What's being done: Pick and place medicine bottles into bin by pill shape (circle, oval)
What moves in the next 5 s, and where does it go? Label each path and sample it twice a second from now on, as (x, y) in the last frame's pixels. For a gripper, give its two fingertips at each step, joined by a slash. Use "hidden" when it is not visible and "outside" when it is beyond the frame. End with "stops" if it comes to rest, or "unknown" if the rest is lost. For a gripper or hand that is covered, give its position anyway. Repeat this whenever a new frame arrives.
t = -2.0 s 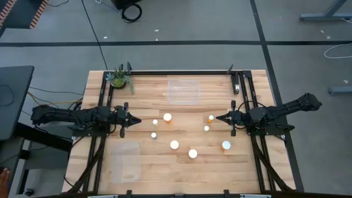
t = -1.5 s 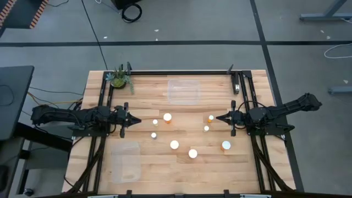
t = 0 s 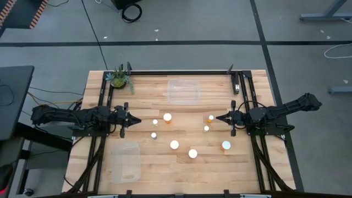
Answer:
robot's right gripper: (216, 118)/(216, 118) (216, 118)/(216, 118) (216, 118)/(216, 118) (216, 117)/(216, 117) (216, 118)/(216, 118) (216, 121)/(216, 121) (213, 115)/(213, 115) (212, 112)/(214, 109) (207, 116)/(211, 109) (209, 121)/(213, 113) (210, 121)/(213, 114)

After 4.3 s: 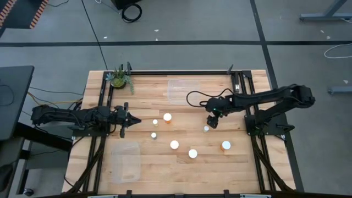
small orange bottle with white cap: hidden hidden hidden (205, 110) (194, 103) hidden hidden hidden hidden hidden hidden
robot's right gripper: (208, 119)/(212, 111) (210, 121)/(213, 113) (210, 120)/(212, 115) (205, 112)/(207, 108) (193, 102)/(194, 98) (185, 90)/(186, 86) (189, 87)/(191, 84) (190, 90)/(192, 87) (190, 90)/(192, 86) (189, 91)/(191, 85) (186, 97)/(187, 90)

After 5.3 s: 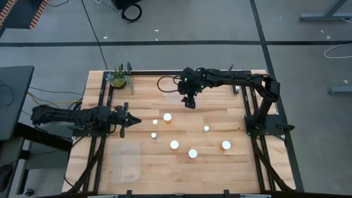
robot's right gripper: (182, 102)/(182, 95) (185, 119)/(185, 112) (195, 131)/(196, 123) (204, 134)/(205, 126) (207, 133)/(207, 128) (205, 129)/(206, 125) (198, 117)/(198, 113) (192, 99)/(193, 95) (189, 92)/(189, 88) (181, 84)/(181, 80) (178, 88)/(178, 85)

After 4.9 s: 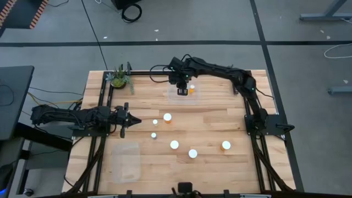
robot's right gripper: (178, 87)/(178, 83) (177, 93)/(177, 89) (178, 90)/(178, 87) (180, 91)/(180, 88) (183, 92)/(183, 89) (182, 92)/(183, 88) (184, 93)/(185, 87) (184, 91)/(184, 85) (180, 103)/(180, 96) (178, 112)/(178, 105) (191, 125)/(191, 118)

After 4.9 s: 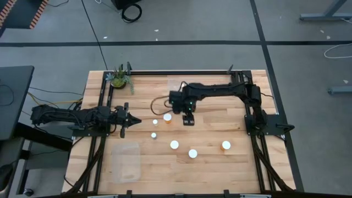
robot's right gripper: (187, 121)/(187, 114) (200, 132)/(200, 124) (208, 131)/(209, 123) (212, 130)/(213, 122) (213, 133)/(214, 123) (215, 138)/(216, 128) (217, 143)/(219, 134) (216, 146)/(219, 136) (220, 145)/(223, 136) (228, 147)/(231, 138) (231, 140)/(236, 132)

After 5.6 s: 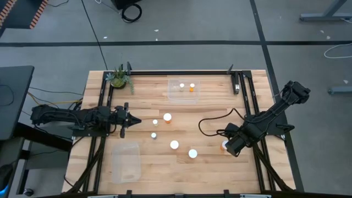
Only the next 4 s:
robot's right gripper: (235, 145)/(240, 137) (235, 146)/(240, 139) (231, 152)/(235, 145) (226, 151)/(230, 144) (223, 149)/(225, 143) (211, 142)/(213, 136) (191, 132)/(192, 125) (178, 133)/(177, 126) (179, 135)/(178, 127)

